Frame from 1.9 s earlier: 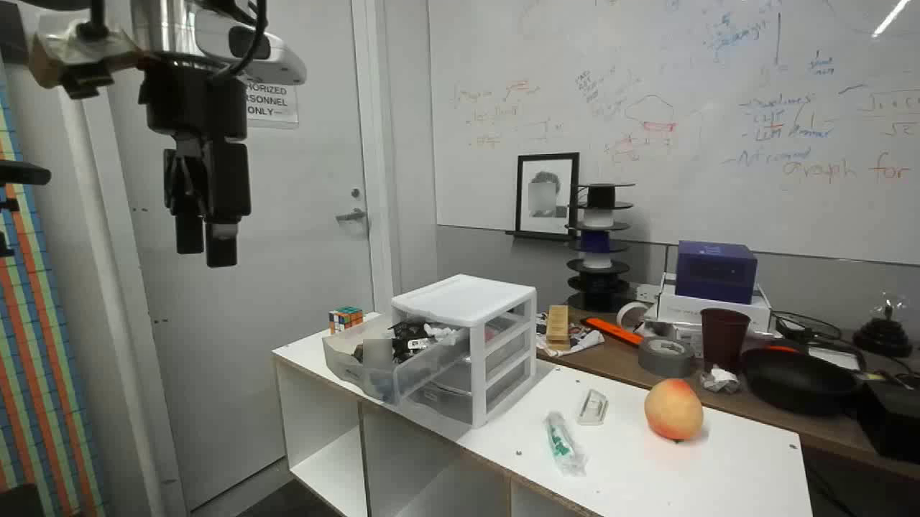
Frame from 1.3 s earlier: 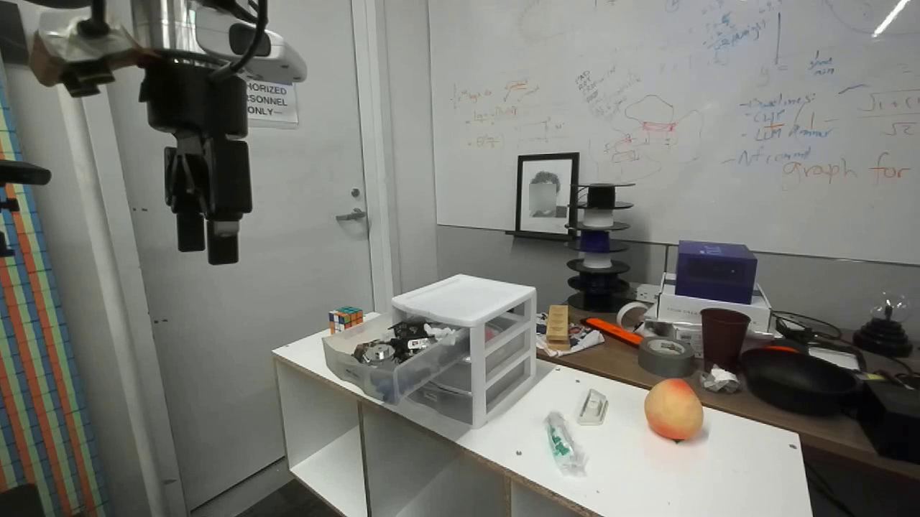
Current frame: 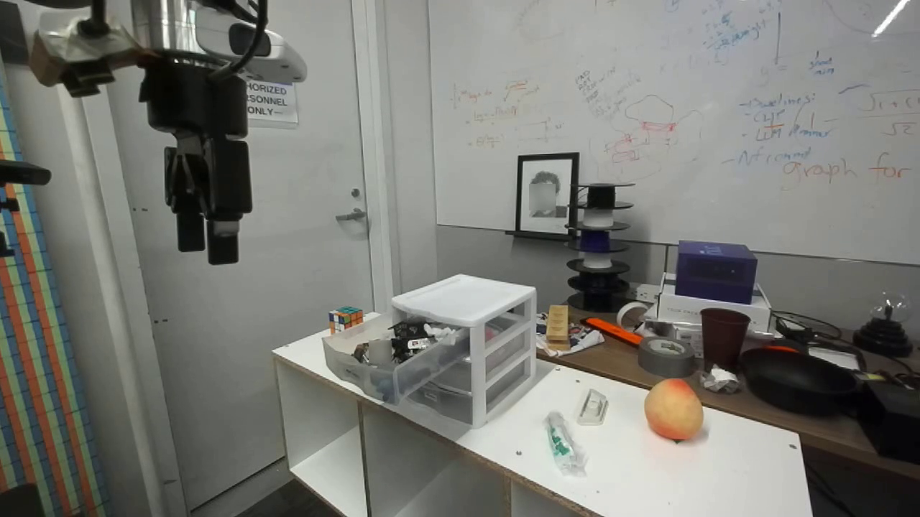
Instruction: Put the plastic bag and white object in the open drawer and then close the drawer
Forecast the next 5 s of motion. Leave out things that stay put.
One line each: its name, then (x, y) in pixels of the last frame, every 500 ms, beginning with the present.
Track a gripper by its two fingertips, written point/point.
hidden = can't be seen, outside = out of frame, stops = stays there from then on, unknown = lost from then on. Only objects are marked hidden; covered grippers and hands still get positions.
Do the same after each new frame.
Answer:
clear plastic bag with green print: (563, 442) (563, 442) (563, 442) (563, 442) (563, 442) (563, 442) (563, 442) (563, 442) (564, 438) (567, 428) (569, 418)
gripper: (224, 263)/(193, 252) (236, 265)/(200, 255) (357, 244)/(294, 235) (500, 298)/(413, 290) (636, 354)/(540, 355) (617, 394)/(540, 393) (603, 426)/(532, 417) (598, 437)/(530, 425) (587, 449)/(540, 441) (570, 456)/(559, 453) (565, 460)/(554, 457)

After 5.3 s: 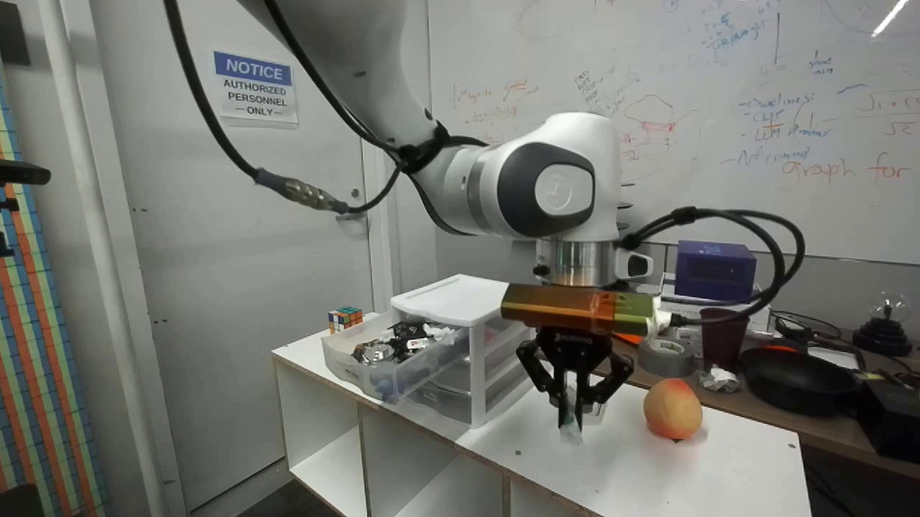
clear plastic bag with green print: (571, 412) (497, 342) (405, 322) (388, 346) (403, 348) stops
gripper: (575, 429)/(564, 427) (514, 349)/(503, 349) (395, 325)/(385, 325) (398, 347)/(388, 346) (414, 338)/(378, 336) (508, 285)/(441, 283) (640, 330)/(557, 322) (639, 361)/(572, 350) (629, 394)/(570, 374) (618, 401)/(564, 378) (612, 412)/(560, 388)

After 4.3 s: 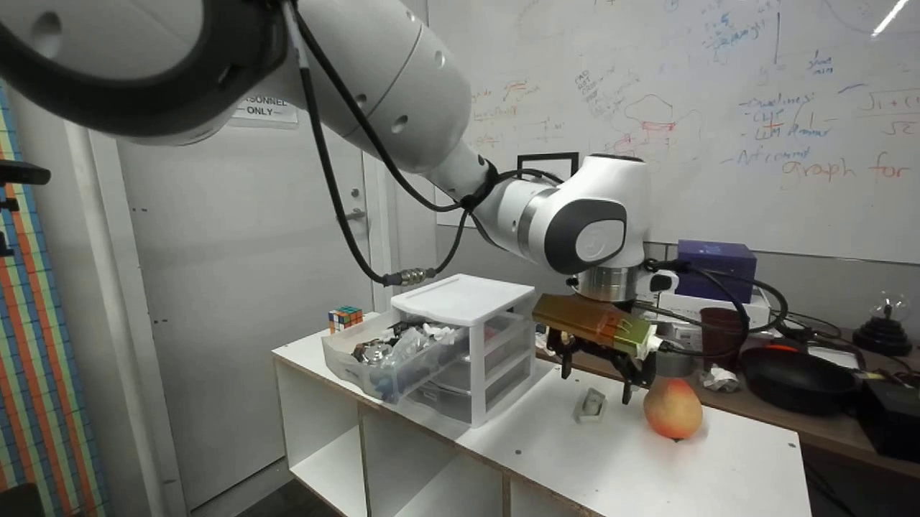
small white plastic object: (592, 406) (592, 406) (592, 406) (592, 405) (608, 393) (607, 357) (574, 312) (529, 278) (436, 282) (341, 311) (327, 330)
gripper: (623, 401)/(567, 378) (612, 404)/(560, 381) (613, 422)/(571, 402) (605, 417)/(581, 406) (619, 408)/(595, 401) (631, 363)/(607, 360) (591, 316)/(567, 317) (547, 282)/(523, 287) (457, 280)/(433, 285) (342, 320)/(317, 325) (348, 323)/(323, 328)

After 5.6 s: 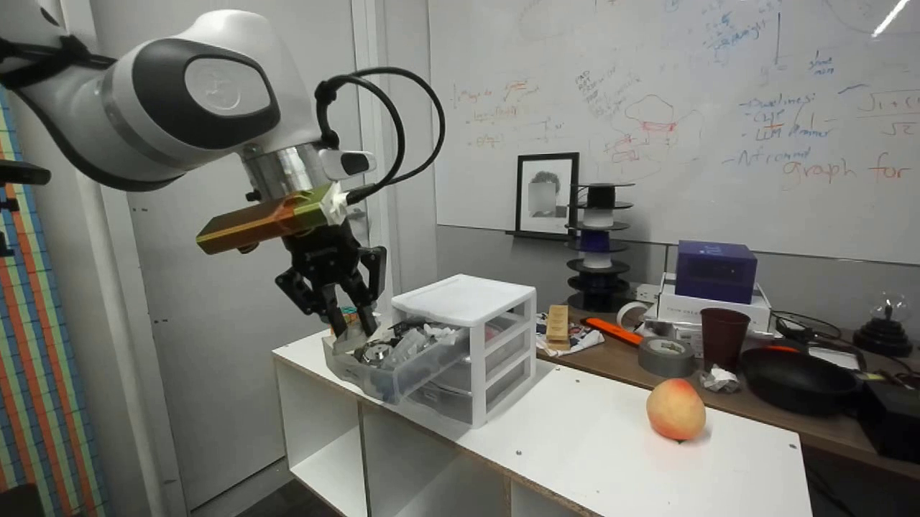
small white plastic object: (354, 336) (348, 346) (352, 347) (348, 353) (336, 368) (337, 366) (347, 359) (365, 348) (381, 343) (381, 352) (381, 352)
gripper: (371, 331)/(346, 336) (365, 340)/(340, 345) (375, 342)/(351, 345) (370, 347)/(347, 349) (357, 364)/(335, 365) (357, 364)/(334, 365) (375, 347)/(352, 349) (394, 321)/(371, 325) (397, 337)/(375, 341) (412, 322)/(364, 332) (384, 305)/(328, 313)

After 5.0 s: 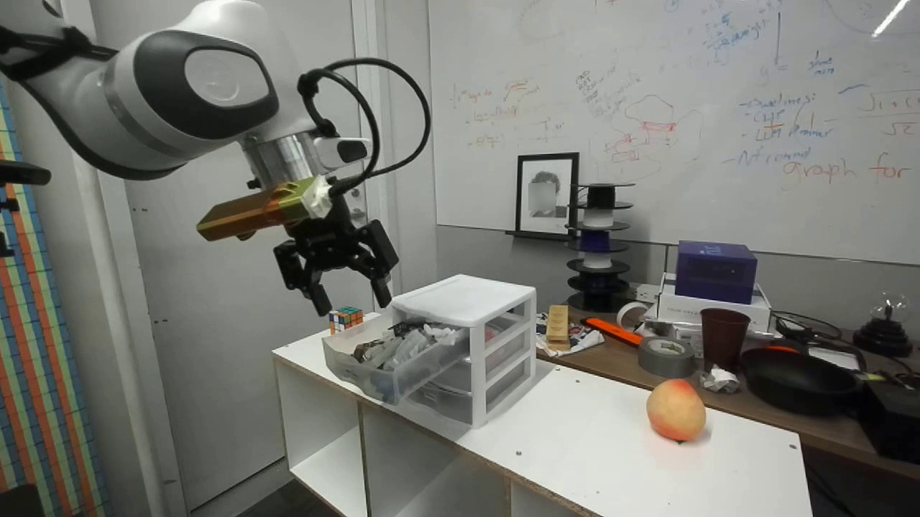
clear plastic bag with green print: (407, 348) (407, 348) (408, 347) (409, 347) (410, 346) (423, 342) (438, 337) hidden hidden hidden hidden
small white plastic object: (381, 352) (381, 352) (382, 352) (383, 351) (384, 350) (398, 346) (414, 340) hidden hidden hidden hidden
translucent plastic drawer: (398, 355) (398, 355) (399, 354) (400, 354) (401, 353) (414, 348) (429, 340) (442, 331) (455, 324) (462, 319) (461, 319)
gripper: (384, 305)/(328, 313) (299, 355)/(246, 347) (309, 416)/(261, 391) (345, 409)/(302, 388) (353, 397)/(338, 391) (361, 388)/(361, 388) (395, 373)/(395, 373) (423, 369)/(423, 369) (447, 359)/(447, 359) (462, 349)/(462, 349) (437, 357)/(436, 357)

